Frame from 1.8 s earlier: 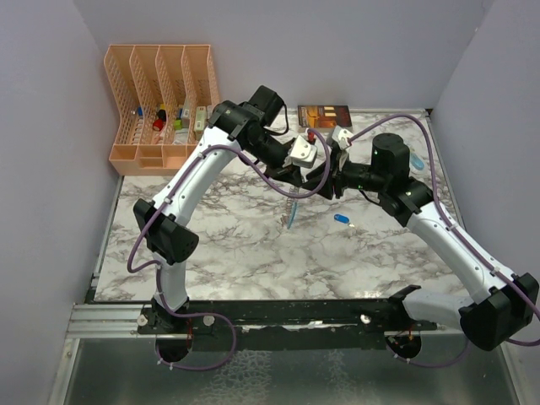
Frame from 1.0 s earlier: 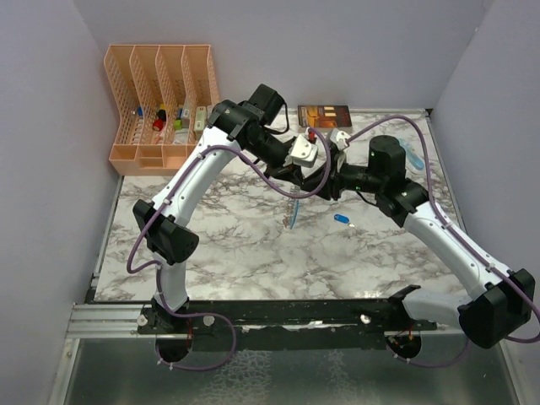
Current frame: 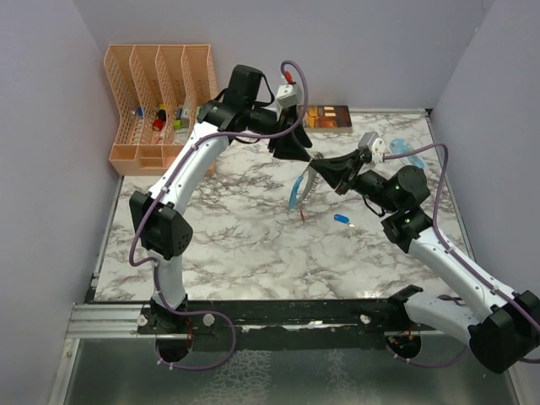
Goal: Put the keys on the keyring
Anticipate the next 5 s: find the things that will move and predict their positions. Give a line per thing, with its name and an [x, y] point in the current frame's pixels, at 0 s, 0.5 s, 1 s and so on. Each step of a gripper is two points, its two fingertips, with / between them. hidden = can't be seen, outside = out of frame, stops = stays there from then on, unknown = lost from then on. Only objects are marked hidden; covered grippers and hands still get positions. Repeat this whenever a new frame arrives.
large keyring with blue handle: [304, 182] [304, 185] [304, 182] [304, 183] [303, 185] [302, 189] [300, 201] [292, 197] [292, 201] [300, 203] [303, 197]
key with red tag: [303, 217] [308, 217] [300, 213] [296, 214] [293, 216] [291, 220] [296, 229] [284, 217] [287, 225] [296, 236] [294, 231]
robot's left gripper: [312, 146]/[311, 158] [318, 151]/[317, 157] [295, 141]/[293, 152] [311, 158]/[308, 166] [309, 161]/[309, 161] [306, 162]/[306, 162] [304, 176]/[304, 176] [296, 177]/[296, 177] [299, 179]/[299, 179] [301, 165]/[299, 173] [301, 156]/[299, 164]
robot's right gripper: [312, 161]/[312, 160] [310, 162]/[311, 161] [311, 161]/[312, 160] [310, 162]/[311, 160] [310, 162]/[311, 161] [307, 172]/[316, 160] [305, 170]/[309, 162] [302, 181]/[305, 173] [298, 180]/[300, 176] [301, 181]/[302, 180] [308, 169]/[309, 168]

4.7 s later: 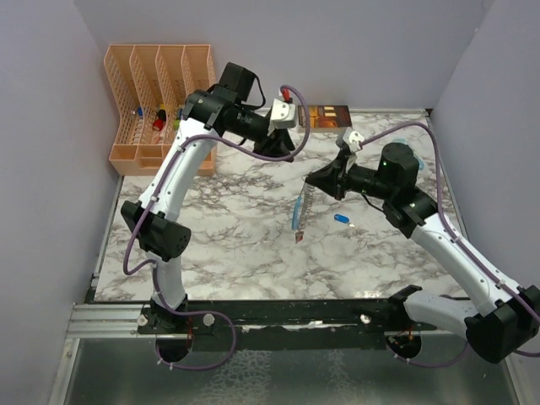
large keyring with blue handle: [303, 203] [303, 196] [302, 193] [303, 190] [301, 194] [302, 195] [303, 197] [304, 195] stops
key with red tag: [299, 238] [294, 229] [294, 223] [296, 218] [293, 223] [297, 229] [302, 232] [297, 223] [290, 221] [296, 216] [297, 226]
robot's left gripper: [296, 151]/[295, 160] [306, 157]/[304, 166] [308, 161]/[307, 166] [308, 167]/[307, 171] [308, 169]/[308, 169] [306, 169]/[306, 170] [305, 169]/[304, 172] [310, 169]/[308, 175] [305, 161]/[303, 169] [311, 162]/[309, 170] [312, 165]/[311, 166]
robot's right gripper: [306, 178]/[306, 177] [308, 167]/[309, 166] [307, 167]/[308, 166] [307, 168]/[308, 167] [308, 166]/[308, 165] [306, 167]/[308, 164] [305, 169]/[305, 168] [310, 171]/[310, 170] [313, 168]/[314, 166] [313, 163]/[313, 162] [312, 162]/[313, 161]

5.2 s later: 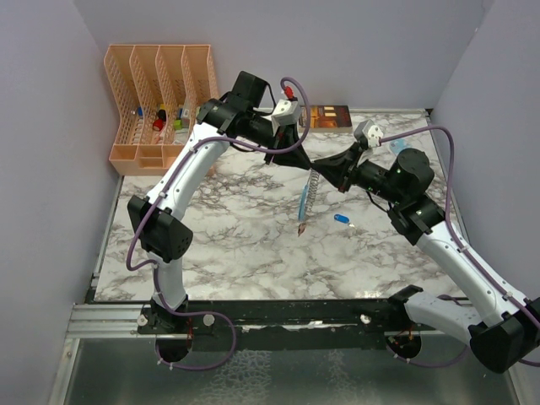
large keyring with blue handle: [308, 194] [306, 197] [304, 199] [307, 195] [302, 189] [288, 188] [289, 192] [285, 189] [281, 186] stops
key with red tag: [301, 229] [298, 231] [297, 232] [303, 228] [299, 220] [286, 218] [293, 228] [286, 220] [276, 213] stops
key with blue tag: [343, 219] [343, 219] [343, 219] [343, 219] [343, 219] [343, 219] [343, 219] [343, 219] [342, 219] [335, 212] [324, 202]
robot's left gripper: [312, 166]/[311, 167] [310, 169]/[309, 172] [309, 172]/[308, 173] [309, 171]/[309, 171] [304, 170]/[304, 171] [291, 170]/[291, 170] [284, 165]/[284, 166] stops
robot's right gripper: [312, 162]/[313, 161] [311, 165]/[312, 164] [311, 166]/[311, 165] [311, 166]/[312, 165] [317, 159]/[328, 147] [327, 163]/[341, 158] [337, 209]/[347, 208] [343, 222]/[351, 221] [347, 223]/[352, 223] [351, 213]/[352, 213] [332, 192]/[333, 191]

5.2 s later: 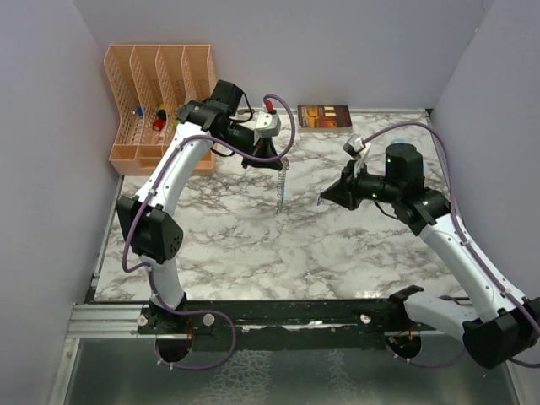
large keyring with blue handle: [282, 185] [290, 197] [293, 194] [291, 193] [291, 195] [294, 193] stops
key with red tag: [277, 212] [287, 230] [288, 224] [284, 220] [284, 228] [289, 222] [291, 219] [289, 225] [291, 220] [287, 220] [284, 223]
key with blue tag: [320, 199] [310, 181] [298, 179] [294, 180] [296, 180] [289, 170] [295, 176] [296, 184] [292, 184] [292, 174] [308, 169]
robot's left gripper: [283, 168]/[283, 168] [291, 175]/[291, 175] [293, 172]/[293, 172] [294, 173]/[294, 173] [294, 172]/[294, 173] [294, 172]/[294, 172] [294, 171]/[294, 171] stops
robot's right gripper: [323, 194]/[323, 193] [313, 178]/[313, 177] [300, 174]/[301, 173] [295, 174]/[296, 174] [297, 173]/[298, 173] [298, 168]/[298, 167] [298, 172]/[299, 171] [299, 179]/[300, 179] [297, 178]/[298, 178] [295, 170]/[296, 169] [309, 164]/[310, 163]

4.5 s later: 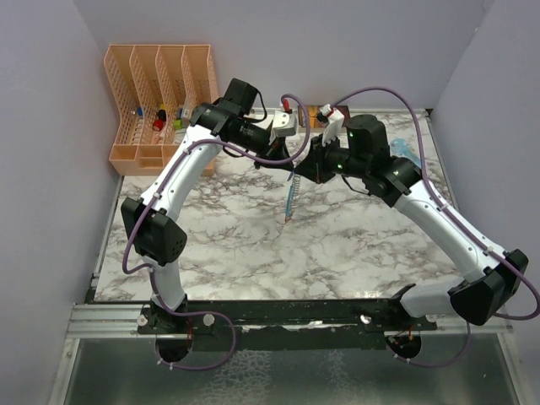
key with blue tag: [292, 174] [309, 169] [303, 178] [298, 177] [294, 169] stops
robot's right gripper: [295, 170]/[296, 169] [309, 164]/[310, 163] [306, 182]/[307, 181] [298, 173]/[299, 172] [294, 163]/[295, 162] [294, 165]/[295, 164] [298, 164]/[299, 164] [296, 163]/[298, 162] [298, 167]/[299, 167] [295, 166]/[296, 166] [295, 163]/[296, 162]

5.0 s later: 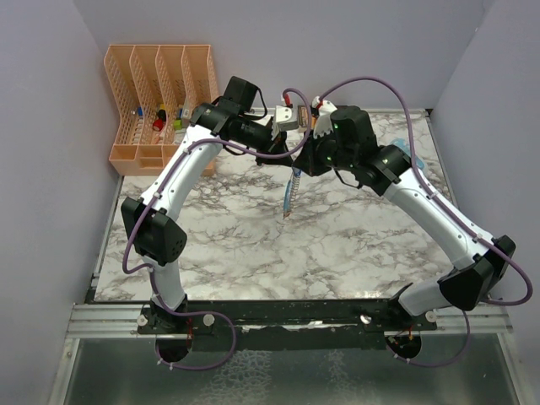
key with blue tag: [296, 170] [298, 170] [299, 170] [297, 172] [298, 171] [299, 171] [299, 173] [297, 175] [292, 179] stops
robot's right gripper: [295, 163]/[296, 162] [298, 164]/[300, 163] [301, 164]/[302, 163] [297, 167]/[307, 164] [314, 157]/[328, 150] [301, 166]/[310, 159] [304, 167]/[305, 166] [299, 169]/[300, 168] [299, 174]/[314, 161] [305, 169]/[312, 159] [299, 170]/[304, 164]

